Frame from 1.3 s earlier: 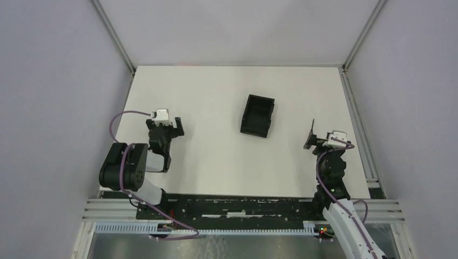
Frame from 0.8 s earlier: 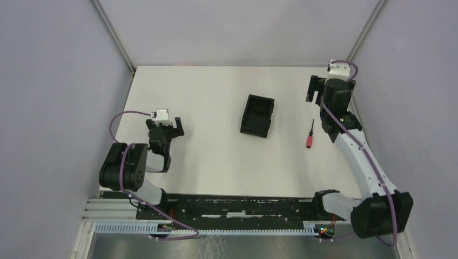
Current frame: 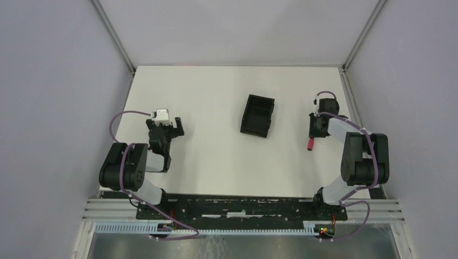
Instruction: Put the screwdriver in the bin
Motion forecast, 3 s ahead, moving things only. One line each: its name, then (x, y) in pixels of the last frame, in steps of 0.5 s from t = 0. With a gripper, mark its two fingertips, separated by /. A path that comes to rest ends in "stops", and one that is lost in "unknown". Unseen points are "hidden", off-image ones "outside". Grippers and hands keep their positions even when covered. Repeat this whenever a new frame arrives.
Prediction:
red-handled screwdriver: (312, 136) (314, 110) (290, 89) (256, 109) (260, 122) stops
robot's right gripper: (311, 135)/(314, 136) (314, 114)/(314, 114) (273, 65)/(273, 65) (259, 114)/(259, 114) (256, 113)/(263, 109) (266, 89)/(288, 82) (301, 134)/(323, 135)

